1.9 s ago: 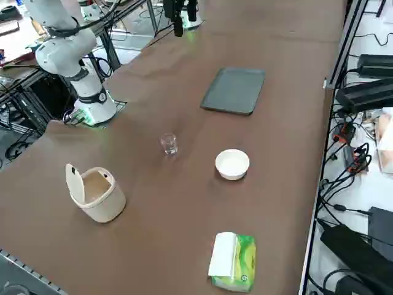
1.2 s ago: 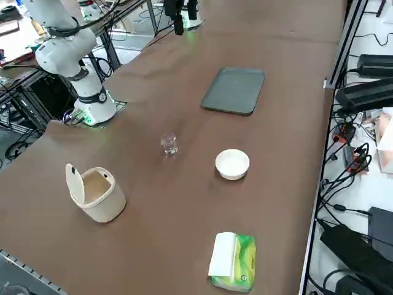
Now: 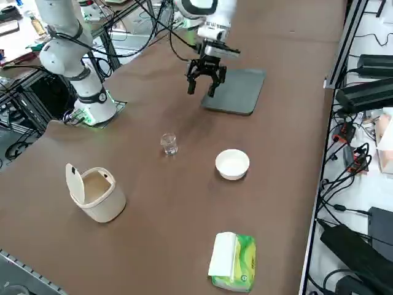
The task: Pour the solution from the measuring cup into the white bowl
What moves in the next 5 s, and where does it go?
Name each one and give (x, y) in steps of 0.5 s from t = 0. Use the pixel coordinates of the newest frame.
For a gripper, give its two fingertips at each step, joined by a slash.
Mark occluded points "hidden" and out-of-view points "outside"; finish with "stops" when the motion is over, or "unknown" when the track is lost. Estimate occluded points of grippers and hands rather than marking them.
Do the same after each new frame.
clear measuring cup: (169, 144) (169, 144) (169, 144) (169, 144) (169, 144) (168, 144) (170, 143) (175, 141) (180, 139) (197, 133) (213, 128)
gripper: (191, 93)/(211, 96) (179, 111)/(199, 120) (172, 126)/(188, 137) (167, 135)/(182, 146) (165, 138)/(179, 150) (162, 139)/(176, 152) (162, 141)/(173, 152) (163, 141)/(174, 150) (174, 137)/(187, 145) (192, 131)/(207, 138) (207, 129)/(224, 134)

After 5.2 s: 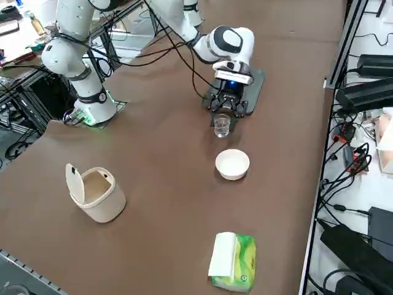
clear measuring cup: (222, 125) (225, 128) (229, 130) (230, 134) (231, 138) (230, 140) (229, 142) (229, 143) (229, 144) (232, 145) (234, 146)
gripper: (212, 127)/(230, 131) (220, 130)/(238, 133) (220, 132)/(238, 136) (222, 134)/(240, 137) (222, 138)/(240, 141) (221, 138)/(239, 141) (220, 139)/(238, 141) (219, 142)/(237, 143) (220, 142)/(239, 144) (224, 142)/(243, 144) (227, 141)/(246, 144)

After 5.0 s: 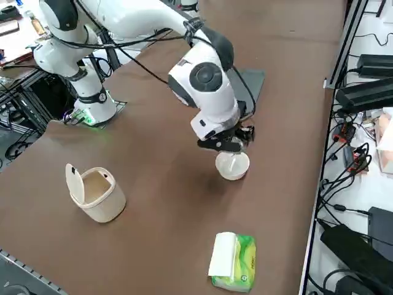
clear measuring cup: (234, 146) (234, 146) (234, 147) (234, 147) (223, 134) (207, 130) (188, 134) (168, 138) (169, 141) stops
gripper: (227, 141)/(246, 144) (230, 142)/(248, 145) (228, 145)/(246, 147) (229, 141)/(247, 142) (218, 133)/(237, 135) (195, 124)/(212, 130) (170, 134)/(184, 141) (162, 139)/(176, 146) (159, 143)/(175, 151) (168, 136)/(186, 145) (182, 115)/(200, 123)

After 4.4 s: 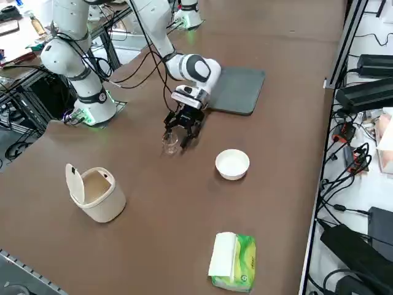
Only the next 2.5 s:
gripper: (164, 139)/(182, 148) (179, 121)/(197, 129) (194, 88)/(215, 94) (202, 68)/(225, 69) (197, 60)/(215, 53) (184, 42)/(197, 29)

